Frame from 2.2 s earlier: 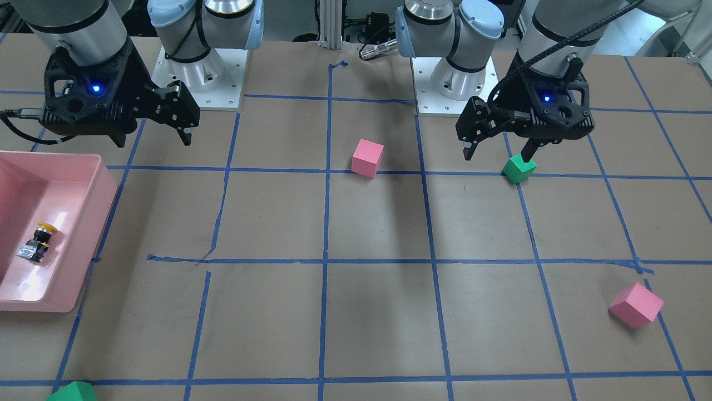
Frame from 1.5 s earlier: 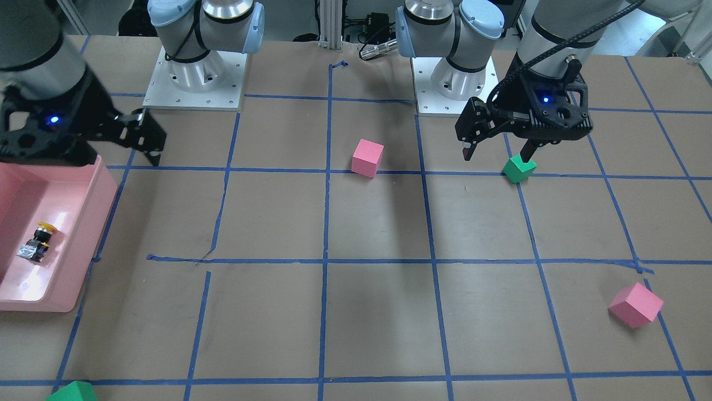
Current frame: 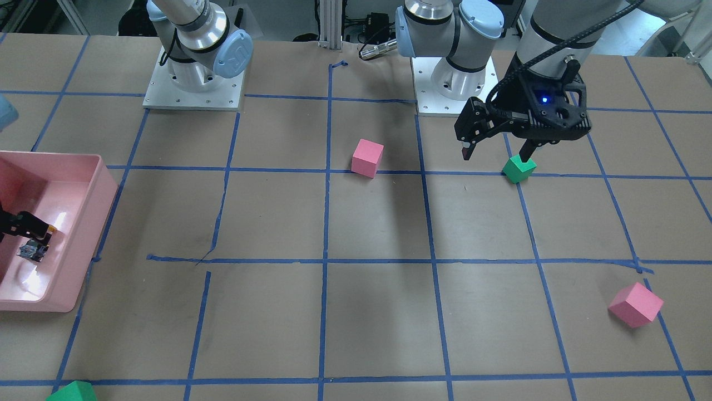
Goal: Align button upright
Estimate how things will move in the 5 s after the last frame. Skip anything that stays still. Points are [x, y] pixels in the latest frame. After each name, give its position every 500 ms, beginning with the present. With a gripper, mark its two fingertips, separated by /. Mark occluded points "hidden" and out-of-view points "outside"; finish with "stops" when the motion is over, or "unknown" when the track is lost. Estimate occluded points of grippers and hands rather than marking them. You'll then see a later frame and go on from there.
yellow-capped push button: [38, 243] [38, 243] [38, 243] [38, 243] [24, 245] [24, 247] [52, 251] [185, 257] [250, 255] [316, 253] [341, 251]
robot's left gripper: [520, 159]/[467, 157] [519, 159]/[467, 158] [518, 159]/[466, 157] [516, 161]/[464, 158] [520, 161]/[467, 158] [518, 163]/[466, 160] [515, 168]/[463, 164] [512, 170]/[462, 166] [512, 170]/[461, 166] [509, 170]/[459, 166] [504, 171]/[454, 166]
robot's right gripper: [52, 245]/[11, 243] [62, 247]/[22, 245] [70, 245]/[30, 246] [69, 246]/[34, 247] [47, 249]/[26, 249] [29, 248]/[4, 249] [71, 252]/[44, 255] [209, 251]/[184, 255] [317, 244]/[296, 250] [352, 246]/[334, 252] [352, 248]/[335, 254]

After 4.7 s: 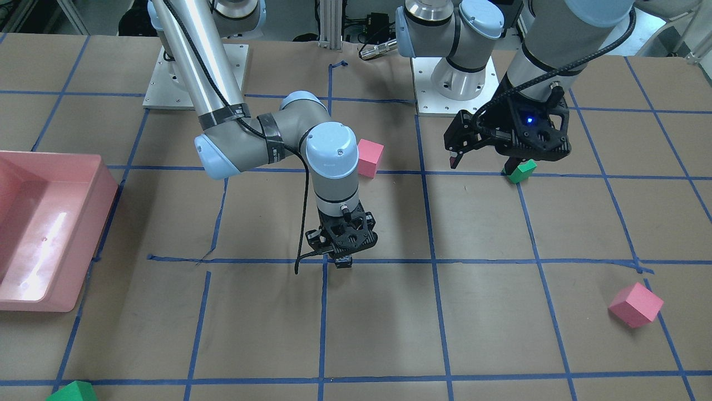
robot's left gripper: [505, 171]/[455, 166] [504, 172]/[454, 166] [504, 173]/[454, 167] [504, 173]/[453, 168] [502, 175]/[453, 170] [502, 176]/[453, 172] [506, 188]/[456, 183] [494, 194]/[446, 192] [433, 211]/[388, 211] [395, 221]/[353, 220] [374, 233]/[333, 233]
robot's right gripper: [353, 247]/[335, 253] [350, 248]/[333, 254] [344, 245]/[328, 252] [350, 240]/[313, 255] [290, 237]/[245, 247] [236, 213]/[183, 217] [223, 201]/[167, 204] [214, 183]/[157, 186] [211, 175]/[153, 177] stops

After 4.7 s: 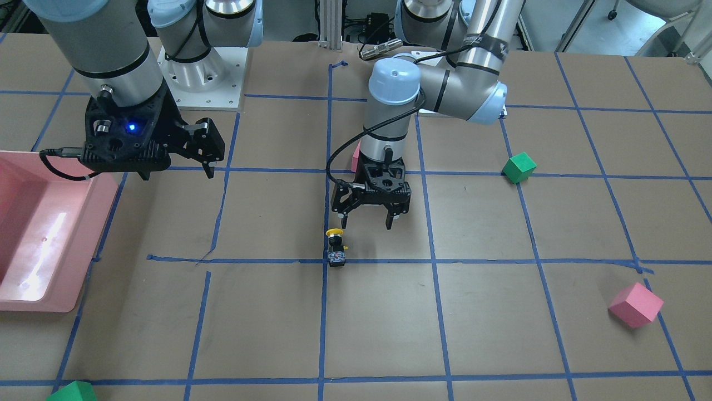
yellow-capped push button: [336, 248] [336, 248] [336, 248] [335, 248] [333, 246] [333, 245] [328, 238] [319, 225] [313, 215] [316, 217] [319, 218]
robot's left gripper: [387, 227]/[346, 226] [366, 239]/[326, 239] [355, 242]/[317, 243] [348, 241]/[316, 243] [338, 244]/[322, 246] [333, 241]/[318, 245] [330, 233]/[319, 241] [314, 217]/[306, 228] [311, 206]/[304, 218] [317, 207]/[311, 219] [321, 205]/[312, 224]

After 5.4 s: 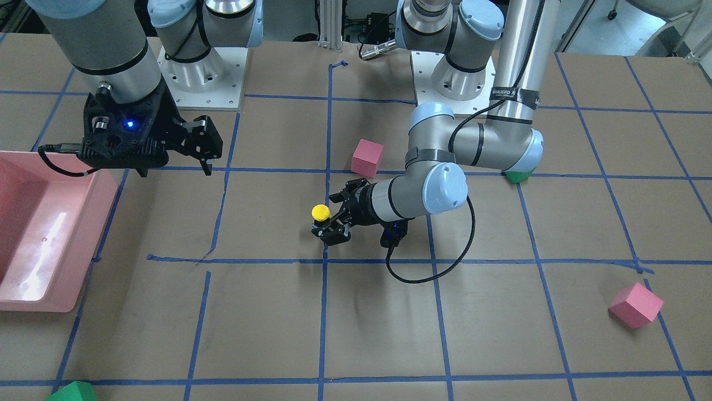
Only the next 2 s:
robot's left gripper: [330, 201]/[314, 232] [344, 212]/[328, 245] [399, 208]/[367, 232] [469, 198]/[424, 208] [531, 168]/[478, 172]
robot's right gripper: [209, 171]/[151, 173] [208, 172]/[151, 174] [208, 173]/[150, 174] [216, 176]/[159, 176] [255, 205]/[202, 198]

